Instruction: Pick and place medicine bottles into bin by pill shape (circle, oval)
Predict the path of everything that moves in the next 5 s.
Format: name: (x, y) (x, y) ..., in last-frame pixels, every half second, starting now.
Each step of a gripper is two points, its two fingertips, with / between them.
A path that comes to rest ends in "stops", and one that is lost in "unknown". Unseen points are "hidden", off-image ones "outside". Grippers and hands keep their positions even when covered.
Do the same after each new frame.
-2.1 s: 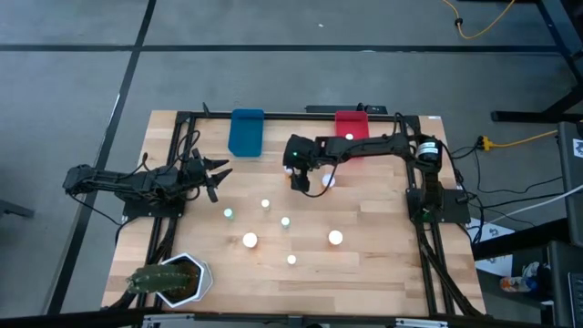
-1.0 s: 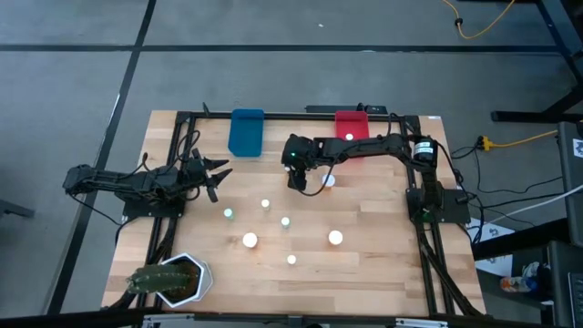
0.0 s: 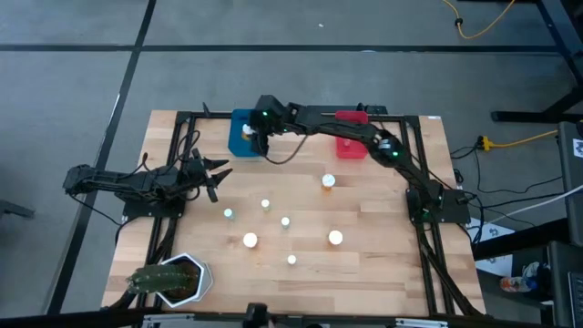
amber pill bottle with white cap: (249, 132) (252, 136) (243, 140) (240, 144) stops
robot's right gripper: (248, 134)/(252, 124) (251, 138)/(256, 128) (254, 140)/(259, 128) (304, 154)/(310, 140) (341, 185)/(346, 170) (346, 195)/(352, 184) (345, 196)/(352, 185) (337, 195)/(342, 182) (312, 209)/(312, 193) (294, 228)/(293, 213) (286, 232)/(285, 217)

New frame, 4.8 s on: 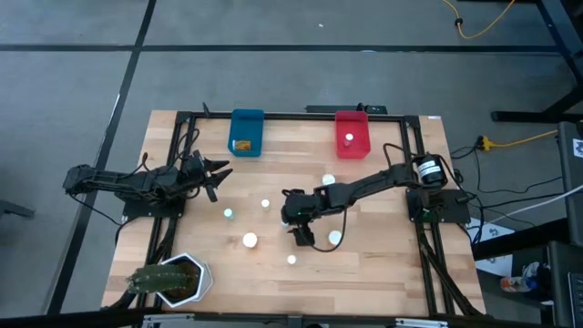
robot's right gripper: (288, 232)/(287, 217) (285, 229)/(284, 215) (284, 225)/(284, 217) (294, 201)/(295, 194) (337, 146)/(341, 140) (346, 133)/(351, 129) (353, 128)/(358, 124) (351, 135)/(356, 131) (356, 144)/(362, 139) (350, 140)/(361, 131) (358, 146)/(368, 137)

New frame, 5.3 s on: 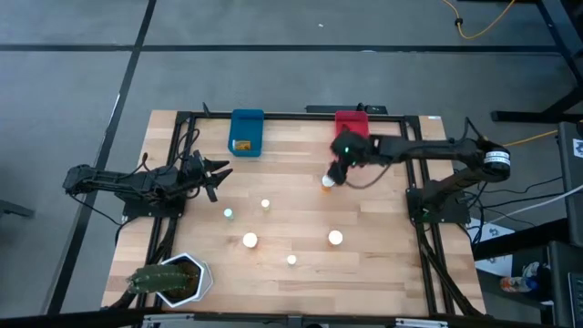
small yellowish vial with white cap: (291, 261) (291, 261) (291, 261) (291, 261) (291, 261) hidden hidden hidden hidden hidden (345, 125)
robot's right gripper: (329, 165)/(336, 155) (310, 225)/(309, 211) (306, 253)/(304, 239) (297, 265)/(294, 251) (293, 265)/(290, 251) (292, 268)/(289, 254) (288, 257)/(288, 251) (304, 196)/(306, 190) (342, 128)/(346, 124) (345, 128)/(349, 125) (340, 121)/(349, 115)

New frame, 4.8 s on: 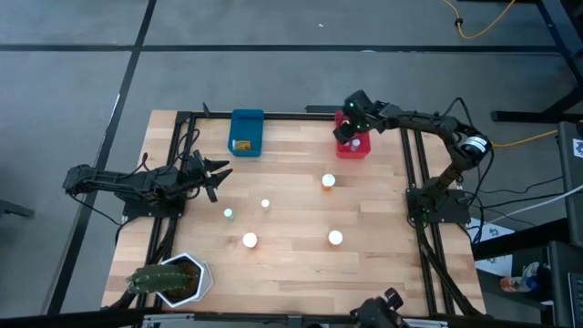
robot's right gripper: (344, 129)/(351, 124) (335, 121)/(345, 116) (306, 159)/(311, 149) (284, 178)/(286, 165) (277, 206)/(278, 194) (269, 211)/(270, 199) (264, 209)/(265, 197) (262, 199)/(263, 195) (296, 154)/(298, 149) (344, 122)/(347, 119) (350, 129)/(357, 123)

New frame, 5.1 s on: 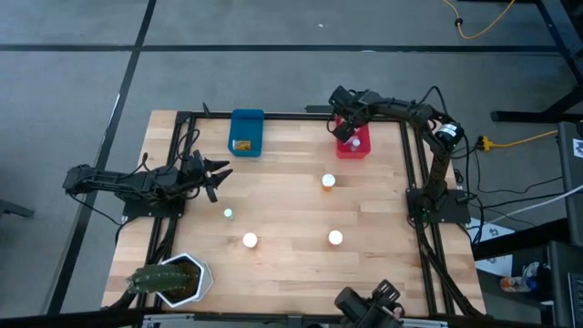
small green vial: (229, 214) (229, 214) (229, 214) (229, 214) (239, 210) (256, 204) (257, 205) (256, 205) (256, 206) (257, 206) (258, 201)
robot's left gripper: (229, 163)/(232, 170) (229, 163)/(232, 170) (229, 163)/(232, 170) (217, 182)/(219, 188) (224, 212)/(226, 217) (244, 197)/(246, 203) (218, 176)/(221, 183) (223, 174)/(224, 181) (227, 182)/(227, 189) stops
robot's right gripper: (350, 129)/(358, 122) (309, 141)/(317, 131) (273, 194)/(274, 180) (280, 199)/(282, 185) (282, 199)/(284, 185) (287, 200)/(289, 187) (281, 212)/(279, 198) (263, 213)/(259, 199) (261, 209)/(257, 197) stops

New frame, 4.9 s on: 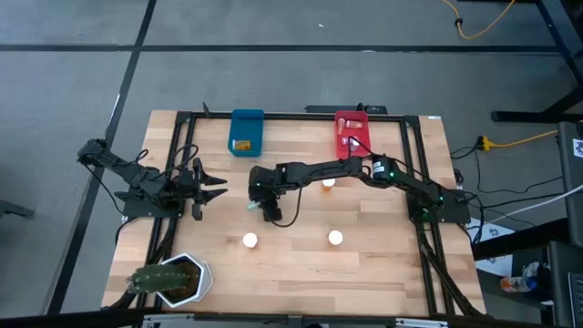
small green vial: (255, 204) (268, 190) (307, 158) hidden hidden (355, 129) stops
amber pill bottle with white cap: (328, 182) (328, 182) (328, 182) (328, 182) (328, 182) (327, 182) (326, 180) (325, 178) (316, 176) (295, 173) (275, 170)
robot's right gripper: (260, 207)/(259, 200) (275, 194)/(275, 188) (315, 158)/(316, 152) (349, 132)/(354, 128) (349, 130)/(358, 124) (336, 143)/(344, 136) (344, 184)/(349, 173) (341, 195)/(345, 185) (315, 187)/(318, 177) (286, 180)/(288, 168) (274, 179)/(276, 168)

